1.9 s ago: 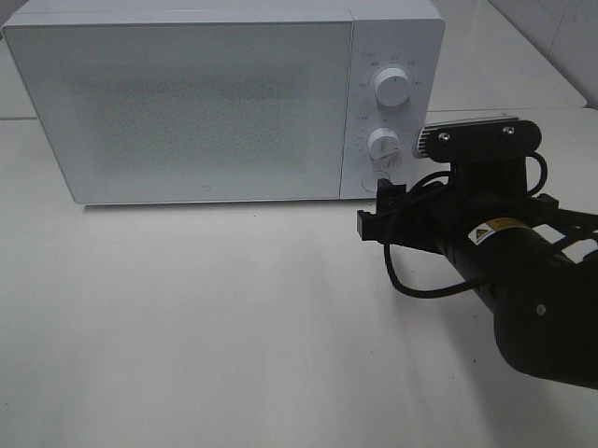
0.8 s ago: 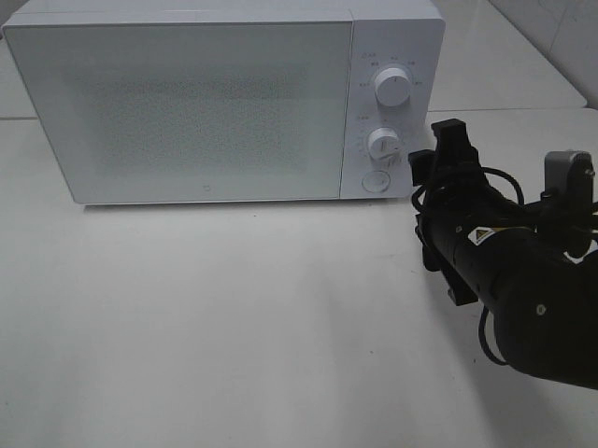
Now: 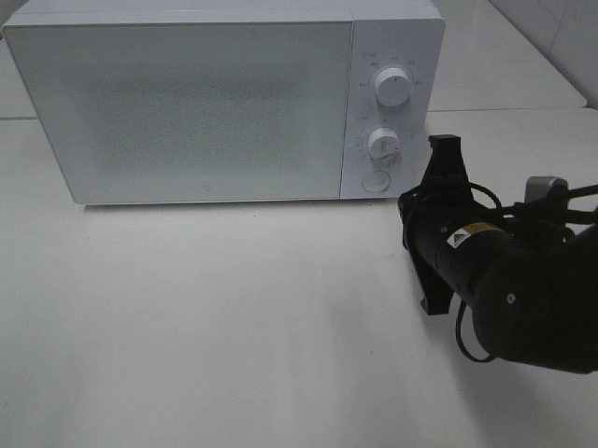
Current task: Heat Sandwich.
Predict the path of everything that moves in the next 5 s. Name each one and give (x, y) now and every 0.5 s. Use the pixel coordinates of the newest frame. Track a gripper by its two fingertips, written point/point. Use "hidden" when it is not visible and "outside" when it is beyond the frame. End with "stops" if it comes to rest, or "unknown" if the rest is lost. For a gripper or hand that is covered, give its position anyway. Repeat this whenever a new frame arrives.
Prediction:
white microwave door: (192, 112) (192, 112) (192, 112) (192, 112) (191, 113) (175, 143) (129, 187) (105, 202) stops
right gripper: (411, 203)/(413, 215) (391, 190)/(392, 199) (383, 184)/(384, 192) (377, 179)/(378, 187) (375, 179)/(376, 186) (373, 177)/(374, 184) (374, 177)/(375, 184) (375, 179)/(375, 187) (369, 186)/(364, 196) (383, 217)/(377, 229) (408, 259)/(409, 276)

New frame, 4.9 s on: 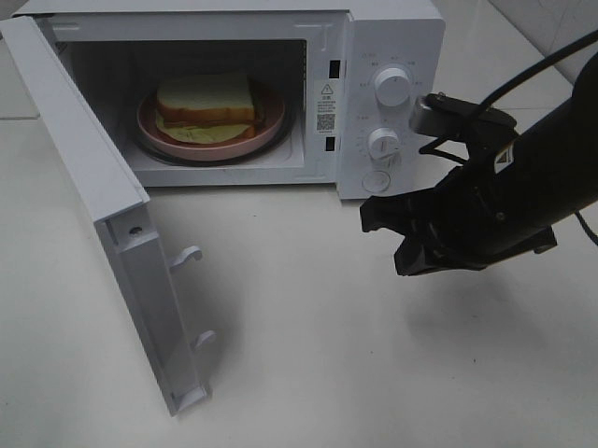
right gripper: (401, 252)/(399, 273) (426, 279)/(438, 285) (449, 288)/(462, 268) (447, 283)/(457, 247) (445, 278)/(452, 226) (432, 268)/(437, 203) (376, 240)/(382, 173) (329, 212)/(334, 147) (292, 196)/(297, 132) (266, 189)/(271, 125) (247, 178)/(253, 118)

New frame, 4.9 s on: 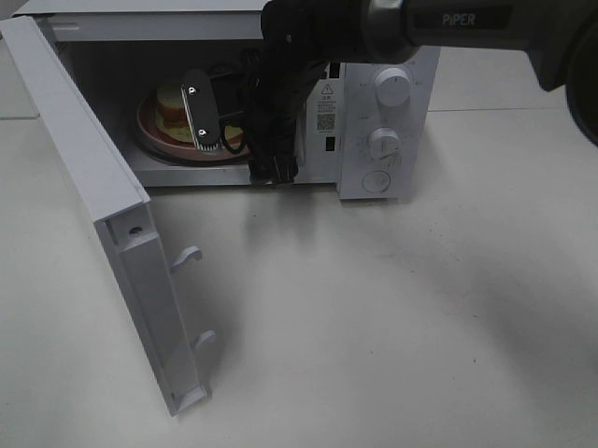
pink plate with sandwich: (211, 118) (211, 118) (211, 118) (212, 118) (219, 119) (223, 120) (221, 125) (216, 133) (226, 142) (259, 158) (309, 188)
right gripper: (250, 177)/(257, 118) (232, 180)/(240, 120) (215, 175)/(223, 124) (214, 170)/(219, 137) (221, 160)/(222, 149) (231, 162)/(232, 152) (241, 166)/(243, 156) (256, 174)/(258, 164) (280, 182)/(283, 172) (322, 203)/(327, 192) (375, 253)/(373, 242)

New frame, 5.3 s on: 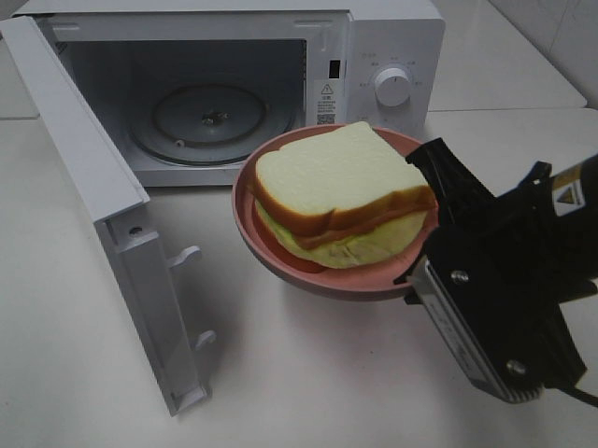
pink plate with sandwich: (341, 210) (441, 225) (505, 213) (559, 206) hidden hidden hidden (596, 257) hidden (596, 294) (596, 299)
right gripper: (406, 291)/(396, 281) (497, 327)/(487, 309) (541, 313)/(535, 291) (593, 294)/(591, 278) outside outside outside (596, 301)/(596, 286) (586, 307)/(588, 294) (568, 322)/(574, 309) (561, 330)/(573, 316)

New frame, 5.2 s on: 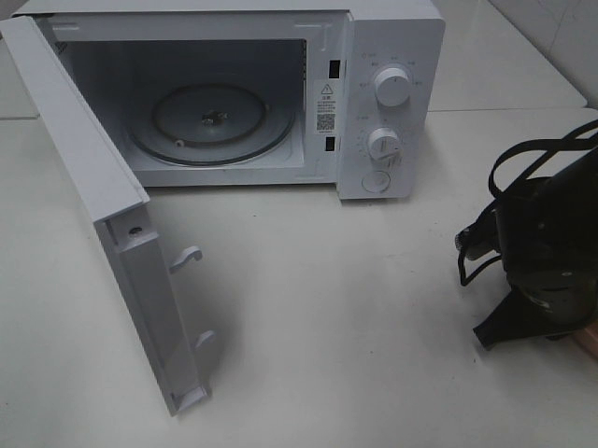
right gripper: (561, 332)/(576, 317) (548, 338)/(584, 307) (519, 325)/(581, 287) (517, 295)/(568, 297) outside outside outside outside outside outside outside

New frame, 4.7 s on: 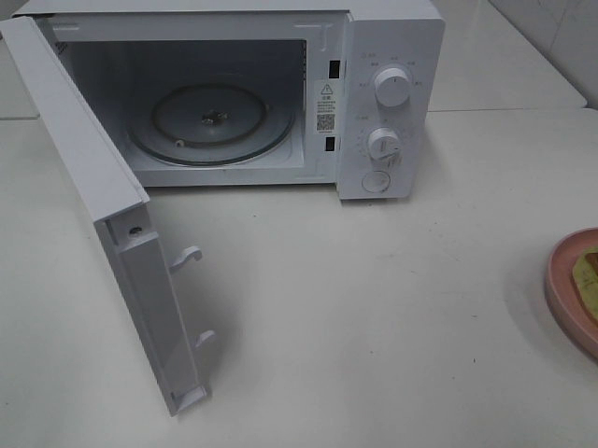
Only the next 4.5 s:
white microwave door: (105, 202) (105, 202) (105, 202) (105, 202) (105, 202) (106, 201) (108, 200) (139, 177) (186, 132) (191, 117)
left gripper: outside outside outside outside outside outside outside (75, 133)/(79, 142) (146, 112)/(151, 120) (186, 105)/(192, 112)

